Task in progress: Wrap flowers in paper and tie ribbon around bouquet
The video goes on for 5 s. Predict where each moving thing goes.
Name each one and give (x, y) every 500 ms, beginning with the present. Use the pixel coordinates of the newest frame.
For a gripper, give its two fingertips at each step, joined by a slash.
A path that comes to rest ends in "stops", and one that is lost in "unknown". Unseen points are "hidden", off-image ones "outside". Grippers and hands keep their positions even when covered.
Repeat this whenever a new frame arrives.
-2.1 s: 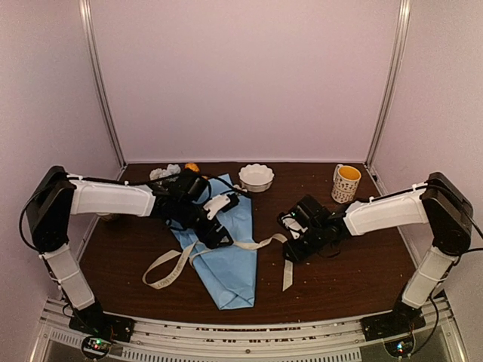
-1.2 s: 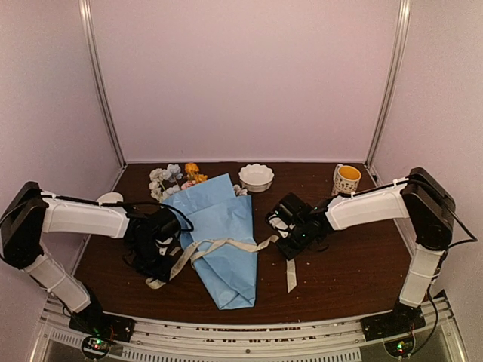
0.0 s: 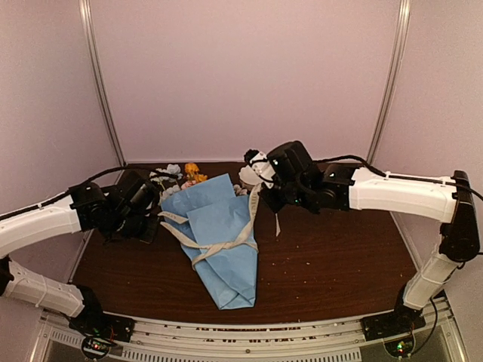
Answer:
bouquet wrapped in blue paper: (214, 230) (214, 230) (214, 230) (224, 221) stops
cream printed ribbon: (220, 238) (219, 226) (228, 225) (242, 244) (243, 247) (240, 244) (238, 238) (237, 227) (236, 228) (236, 229) (232, 238)
robot's left gripper: (152, 227)/(152, 227) (170, 209)/(170, 209) (149, 216)/(149, 216) (123, 263)/(123, 263) (122, 262)/(122, 262) (119, 262)/(119, 262) (132, 232)/(132, 232) (195, 245)/(206, 257) (222, 187)/(239, 214) (253, 179)/(260, 194) (260, 180)/(260, 180)
robot's right gripper: (265, 186)/(265, 186) (238, 177)/(239, 177) (262, 169)/(262, 169) (366, 224)/(366, 224) (372, 224)/(372, 224) (373, 224)/(374, 224) (318, 166)/(318, 166) (270, 133)/(270, 133) (255, 136)/(255, 136) (254, 137)/(254, 136) (255, 155)/(258, 151)

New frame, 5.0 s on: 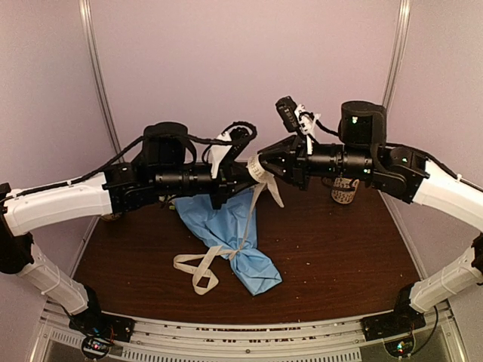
cream printed ribbon: (232, 239) (228, 240) (226, 238) (226, 238) (226, 238) (229, 244) (231, 259) (237, 258) (248, 258) stops
robot's left gripper: (260, 179)/(260, 179) (254, 169)/(254, 169) (256, 164)/(256, 165) (254, 165)/(254, 165) (254, 165)/(254, 165) (228, 172)/(247, 189) (166, 239)/(187, 247) (180, 256)/(180, 256) (221, 237)/(221, 237) (237, 223)/(237, 223) (241, 213)/(242, 213)
robot's right gripper: (255, 159)/(259, 154) (256, 257)/(259, 254) (252, 272)/(254, 270) (251, 236)/(253, 229) (246, 182)/(251, 178) (260, 189)/(261, 189) (285, 227)/(293, 228) (294, 222)/(302, 222) (293, 216)/(301, 214) (255, 234)/(257, 228) (243, 237)/(250, 226)

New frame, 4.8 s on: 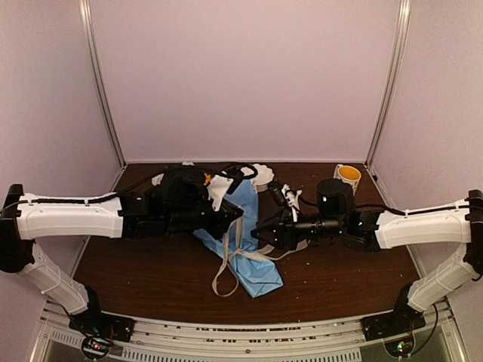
robot's left gripper: (241, 212)/(241, 212) (242, 212)/(242, 212) (241, 213)/(242, 213) (241, 215)/(241, 215) (239, 216)/(240, 217) (211, 207)/(225, 220) (233, 217)/(240, 226) (243, 221)/(246, 226) (242, 222)/(242, 222) stops
robot's right gripper: (251, 234)/(256, 226) (232, 243)/(241, 232) (224, 236)/(233, 228) (226, 232)/(236, 223) (229, 229)/(229, 229) (231, 239)/(231, 238) (230, 240)/(230, 240) (230, 241)/(230, 241) (242, 229)/(249, 222) (305, 222)/(317, 218) (301, 231)/(312, 227)

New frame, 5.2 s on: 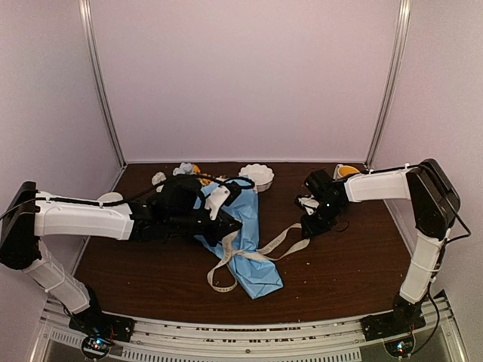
cream printed ribbon: (251, 256) (253, 247) (253, 251) (252, 252) (256, 252) (256, 250) (241, 249) (230, 256) stops
robot's left gripper: (241, 226)/(241, 226) (200, 233)/(200, 233) (180, 252)/(180, 252) (177, 251)/(177, 251) (203, 240)/(203, 240) (237, 224)/(237, 224) (236, 249)/(236, 250) (233, 248)/(233, 248) (236, 239)/(236, 239) (238, 228)/(238, 228) (235, 227)/(236, 227)
robot's right gripper: (304, 236)/(311, 233) (338, 220)/(339, 220) (342, 229)/(342, 229) (343, 233)/(343, 233) (333, 226)/(334, 226) (305, 204)/(305, 204) (234, 190)/(235, 190) (197, 215)/(207, 206) (241, 206)/(250, 199) (237, 242)/(245, 234) (229, 247)/(239, 238)

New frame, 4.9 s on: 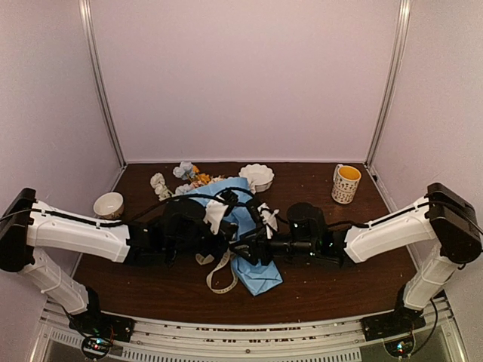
cream printed ribbon: (229, 258) (229, 256) (226, 256) (225, 255) (225, 254) (226, 252) (228, 250) (237, 257) (249, 267) (256, 274) (256, 273)
robot's left gripper: (236, 227)/(236, 227) (236, 224)/(236, 224) (236, 224)/(236, 224) (202, 219)/(226, 229) (187, 248)/(201, 251) (183, 250)/(184, 250) (199, 244)/(199, 244) (266, 258)/(266, 258) (303, 241)/(306, 258) (257, 210)/(263, 227) (222, 211)/(232, 222)
robot's right gripper: (230, 247)/(240, 238) (224, 251)/(234, 241) (223, 237)/(224, 237) (227, 237)/(227, 237) (228, 238)/(228, 238) (232, 237)/(233, 237) (231, 229)/(231, 229) (232, 233)/(232, 233) (233, 238)/(233, 238) (234, 240)/(234, 239) (232, 244)/(232, 244)

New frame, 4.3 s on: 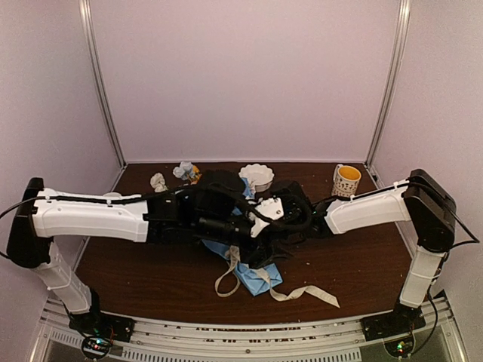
robot's left gripper: (285, 228)/(291, 256) (216, 206)/(226, 217) (228, 222)/(236, 231) (237, 225)/(240, 229) (224, 228)/(224, 229) (219, 231)/(219, 231) (219, 229)/(219, 229) (219, 236)/(219, 236) (221, 232)/(222, 232) (221, 232)/(221, 232) (217, 236)/(217, 236)
robot's right gripper: (234, 239)/(234, 239) (233, 242)/(233, 242) (231, 245)/(231, 245) (231, 246)/(231, 245) (238, 242)/(241, 233) (243, 242)/(248, 232) (247, 250)/(248, 248) (242, 249)/(242, 249) (243, 255)/(244, 247) (243, 246)/(245, 243) (251, 247)/(255, 239)

